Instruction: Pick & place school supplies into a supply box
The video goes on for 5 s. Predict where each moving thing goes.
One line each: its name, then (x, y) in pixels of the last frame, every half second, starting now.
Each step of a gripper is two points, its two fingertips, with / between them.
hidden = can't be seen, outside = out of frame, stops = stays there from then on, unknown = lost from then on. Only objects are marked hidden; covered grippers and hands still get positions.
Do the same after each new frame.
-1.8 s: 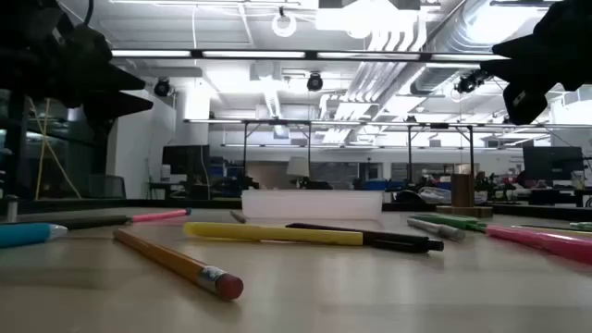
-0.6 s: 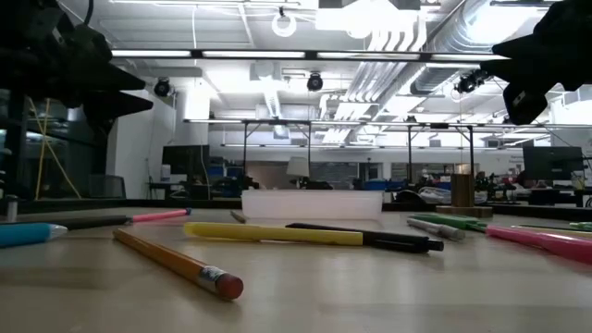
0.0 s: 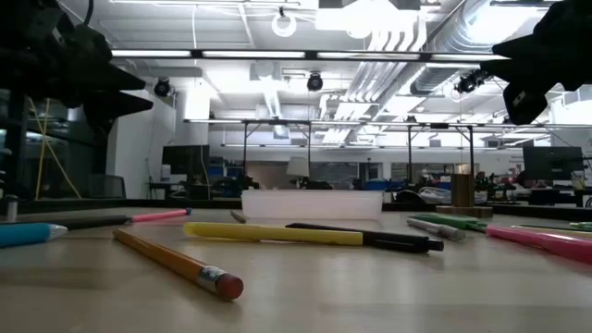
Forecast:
robot's right gripper: (492, 54)/(485, 64) (492, 54)/(485, 64) (492, 54)/(485, 64) (492, 54)/(485, 64) (491, 42)/(484, 53) (477, 25)/(472, 35) (453, 5)/(450, 15) (434, 6)/(434, 17) (406, 46)/(408, 55) (424, 78)/(429, 85) (431, 91)/(437, 97)

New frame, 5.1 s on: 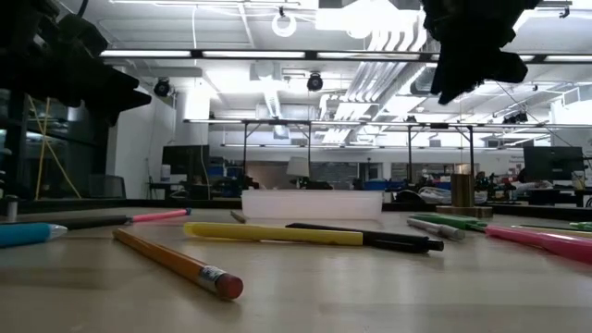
green-handled scissors: (459, 224) (459, 224) (459, 224) (459, 224) (459, 224) (459, 224) (457, 224) (449, 223) (441, 222) stops
pink highlighter: (544, 242) (544, 242) (544, 242) (544, 242) (544, 242) (544, 242) (542, 242) (535, 241) (516, 239) stops
silver pen: (436, 228) (436, 228) (436, 228) (436, 228) (436, 228) (436, 228) (436, 228) (433, 228) (415, 228) (412, 228) (410, 228)
robot's right gripper: (433, 100)/(439, 105) (436, 147)/(443, 150) (443, 173)/(450, 175) (433, 172)/(446, 175) (436, 183)/(450, 186) (428, 191)/(442, 195) (428, 216)/(443, 218) (429, 222)/(442, 222) (428, 216)/(441, 215) (429, 216)/(443, 216) (431, 216)/(447, 216)

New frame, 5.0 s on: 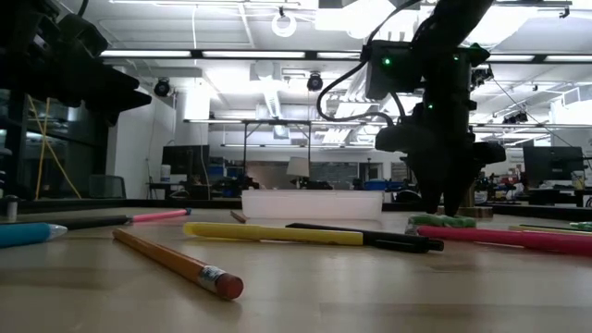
green-handled scissors: (443, 222) (449, 222) (449, 222) (449, 222) (450, 222) (451, 222) (464, 223) (471, 224) (448, 219) (441, 190) (418, 132)
robot's right gripper: (431, 216)/(447, 216) (435, 215)/(451, 216) (437, 203)/(454, 204) (436, 207)/(455, 208) (431, 214)/(451, 216) (439, 234)/(459, 234) (446, 240)/(459, 239) (447, 240)/(455, 240) (437, 225)/(442, 225) (428, 189)/(433, 190) (408, 133)/(412, 135)

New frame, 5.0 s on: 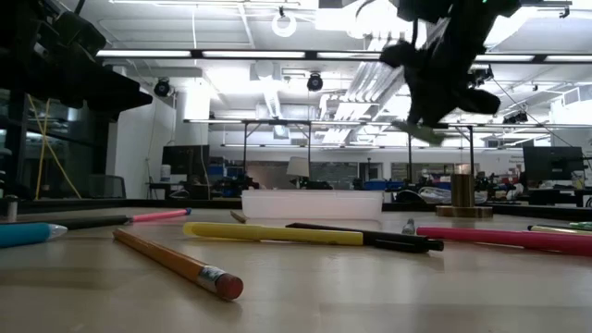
green-handled scissors: (418, 132) (385, 58) (364, 13) hidden hidden hidden hidden (322, 3) (325, 32) (333, 41) (326, 46)
robot's right gripper: (408, 133)/(412, 135) (373, 60)/(375, 65) outside outside outside outside outside outside (301, 24)/(301, 30) (307, 26)/(308, 30) (306, 21)/(308, 24)

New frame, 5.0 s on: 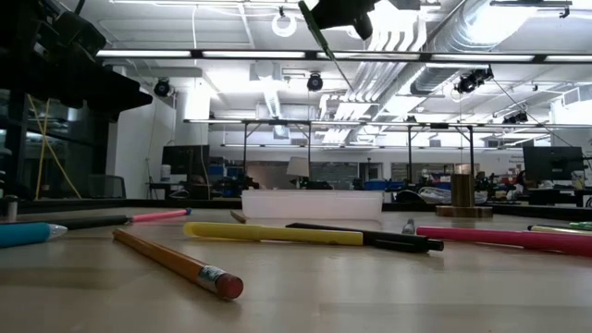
green-handled scissors: (326, 46) (297, 80) (305, 110) (314, 140) (318, 161) (314, 169) (310, 178) (308, 183) (309, 186) (315, 199) hidden
translucent white supply box: (312, 204) (312, 204) (312, 204) (312, 204) (313, 205) (316, 205) (319, 205) (321, 205) (323, 205) (333, 205) (335, 205)
robot's right gripper: (306, 21)/(308, 24) (285, 68)/(286, 70) (284, 115)/(286, 116) (291, 134)/(292, 134) (289, 136)/(290, 136) (283, 172)/(283, 171) (281, 171)/(281, 170) (280, 170)/(280, 170) (280, 171)/(280, 170) (281, 192)/(281, 191) (284, 210)/(284, 209)

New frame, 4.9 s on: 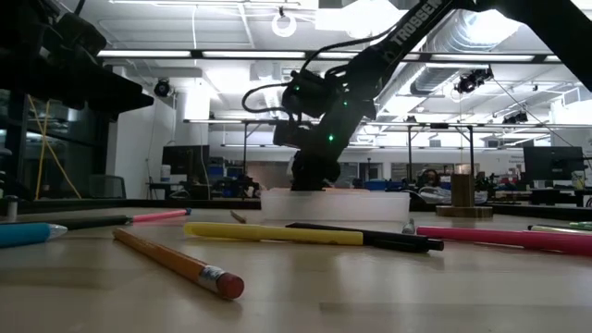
robot's left gripper: (152, 104)/(140, 92) (152, 104)/(140, 93) (152, 104)/(140, 93) (152, 104)/(140, 93) (152, 104)/(140, 93) (152, 104)/(140, 93) (152, 104)/(139, 92) (152, 104)/(139, 91) (152, 103)/(139, 91) (151, 90)/(135, 74) (155, 74)/(140, 58)
robot's right gripper: (284, 210)/(284, 209) (282, 209)/(283, 208) (282, 209)/(282, 208) (283, 211)/(284, 209) (283, 198)/(284, 197) (281, 163)/(283, 163) (288, 98)/(290, 102) (311, 53)/(313, 60) (311, 51)/(313, 58) (311, 38)/(311, 48) (319, 26)/(317, 39)

